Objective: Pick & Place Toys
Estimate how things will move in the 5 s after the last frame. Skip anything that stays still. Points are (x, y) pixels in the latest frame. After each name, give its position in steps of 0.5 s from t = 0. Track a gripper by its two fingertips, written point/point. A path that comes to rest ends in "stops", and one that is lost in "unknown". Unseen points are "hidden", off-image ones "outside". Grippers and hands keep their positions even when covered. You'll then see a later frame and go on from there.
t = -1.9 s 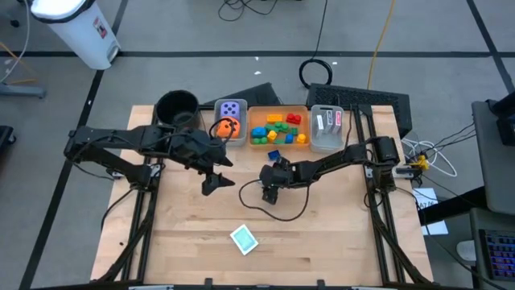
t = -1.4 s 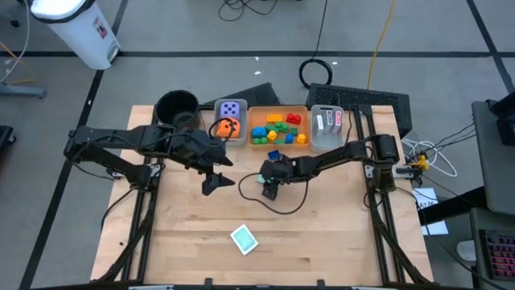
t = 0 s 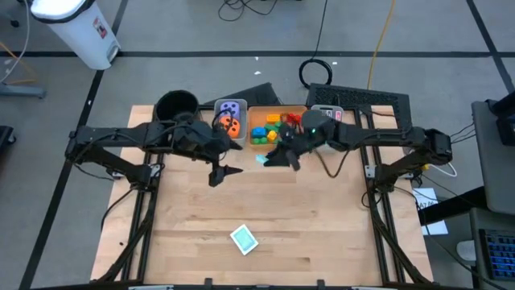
light blue toy brick: (263, 160) (265, 159) (257, 153) (255, 147) (254, 144) (254, 143) (253, 140) (253, 135) (257, 128) (272, 122) (267, 113)
robot's left gripper: (242, 149)/(243, 171) (248, 137)/(247, 160) (256, 141)/(250, 157) (256, 132)/(252, 147) (255, 130)/(251, 143) (252, 132)/(250, 137) (252, 131)/(251, 137) (248, 124)/(249, 131) (256, 124)/(256, 133) (267, 120)/(268, 128) (265, 111)/(266, 117)
robot's right gripper: (264, 164)/(264, 161) (265, 160)/(264, 160) (256, 153)/(255, 156) (254, 149)/(253, 152) (254, 140)/(252, 144) (254, 141)/(252, 144) (254, 137)/(251, 142) (257, 127)/(253, 134) (281, 117)/(276, 121) (286, 118)/(284, 115) (288, 114)/(288, 111)

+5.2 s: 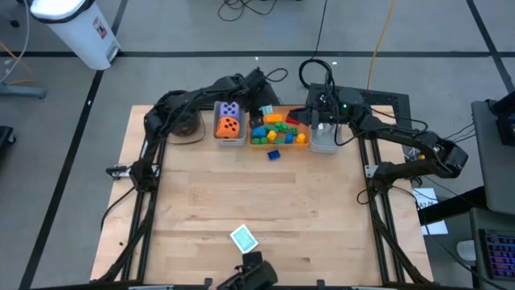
light blue toy brick: (266, 110) (266, 117) hidden (259, 122) stops
dark blue toy brick: (274, 155) (274, 155) (274, 155) (274, 155) (274, 155) (274, 155) (274, 155) (274, 156) hidden hidden (283, 163)
robot's left gripper: (261, 111)/(263, 117) (261, 118)/(263, 124) (261, 116)/(262, 122) (265, 109)/(268, 117) (249, 113)/(249, 123) (231, 149)/(231, 158) (233, 167)/(233, 175) (234, 166)/(235, 175) (234, 165)/(235, 174) stops
robot's right gripper: (288, 114)/(289, 112) (288, 116)/(290, 113) (288, 117)/(290, 114) (288, 116)/(290, 113) (281, 135)/(281, 131) (278, 168)/(283, 158) (270, 167)/(277, 158) (263, 160)/(270, 152) (264, 172)/(270, 165) (255, 170)/(259, 163) (279, 163)/(286, 154)

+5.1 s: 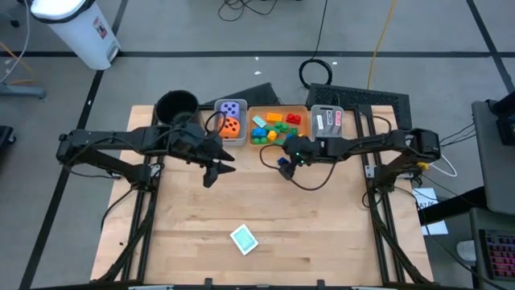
dark blue toy brick: (283, 163) (283, 163) (283, 161) (283, 161) (283, 161) (277, 155) (271, 125) (283, 101) (289, 108) (284, 125) (286, 128)
robot's left gripper: (235, 160)/(236, 170) (234, 160)/(236, 169) (234, 160)/(235, 170) (234, 160)/(235, 170) (234, 160)/(235, 170) (234, 160)/(235, 170) (234, 160)/(235, 169) (234, 157)/(236, 166) (234, 154)/(236, 163) (234, 149)/(236, 158) (234, 149)/(236, 158)
robot's right gripper: (279, 163)/(285, 154) (280, 168)/(287, 159) (281, 163)/(289, 154) (283, 165)/(290, 156) (285, 163)/(289, 158) (277, 160)/(281, 156) (269, 131)/(273, 127) (284, 98)/(289, 95) (288, 112)/(292, 109) (288, 127)/(292, 123) (285, 127)/(291, 121)

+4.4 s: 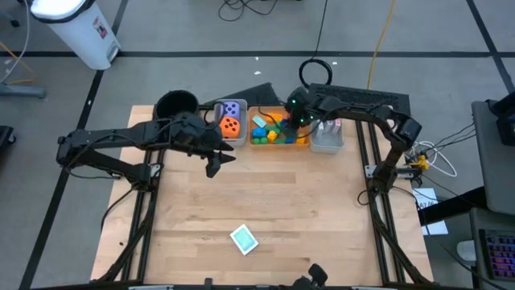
robot's left gripper: (234, 149)/(236, 158) (234, 149)/(236, 158) (234, 149)/(236, 157) (239, 144)/(241, 153) (240, 143)/(242, 152) (240, 143)/(242, 152) (240, 143)/(242, 152) (241, 142)/(243, 151) (247, 137)/(248, 144) (233, 196)/(229, 204) (230, 216)/(228, 227)
robot's right gripper: (287, 126)/(291, 122) (286, 126)/(291, 122) (279, 116)/(287, 110) (262, 111)/(266, 104) (253, 144)/(256, 135) (252, 161)/(254, 149) (265, 191)/(264, 179) (266, 202)/(266, 188) (265, 190)/(267, 176) (264, 187)/(267, 174) (276, 204)/(279, 190)

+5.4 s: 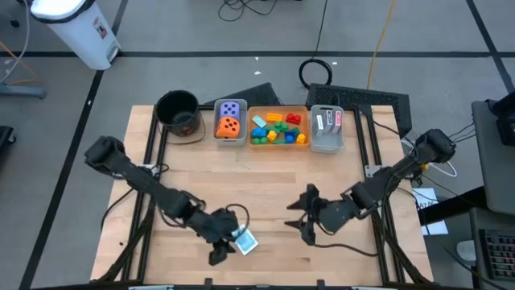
teal and white card deck: (244, 239) (244, 239) (245, 238) (246, 237) (247, 236) (248, 236) (253, 231) (257, 228) stops
robot's left gripper: (235, 242)/(236, 252) (237, 245)/(239, 255) (239, 243)/(241, 252) (253, 230)/(257, 238) (253, 235)/(255, 242) (239, 246)/(243, 253) (241, 234)/(246, 241) (252, 232)/(256, 239) (246, 236)/(250, 243) (250, 232)/(254, 239) (256, 230)/(260, 237)
robot's right gripper: (285, 223)/(287, 210) (289, 233)/(291, 222) (289, 233)/(291, 221) (289, 231)/(291, 220) (288, 230)/(291, 219) (288, 230)/(291, 219) stops

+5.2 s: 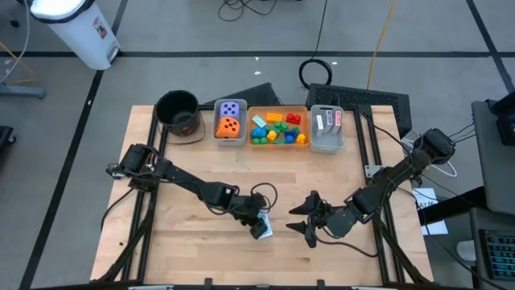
robot's left gripper: (261, 225)/(266, 231) (248, 237)/(252, 243) (251, 226)/(255, 233) (261, 224)/(266, 230) (267, 218)/(270, 225) (237, 182)/(237, 190) (225, 183)/(224, 194) (224, 184)/(222, 195) stops
robot's right gripper: (287, 225)/(289, 214) (286, 225)/(289, 214) (286, 225)/(289, 213) (286, 225)/(289, 213) (283, 226)/(285, 215) (262, 205)/(269, 196) (244, 214)/(254, 209) (252, 212)/(262, 209) (250, 217)/(264, 214) (250, 223)/(267, 217) (240, 225)/(256, 216)

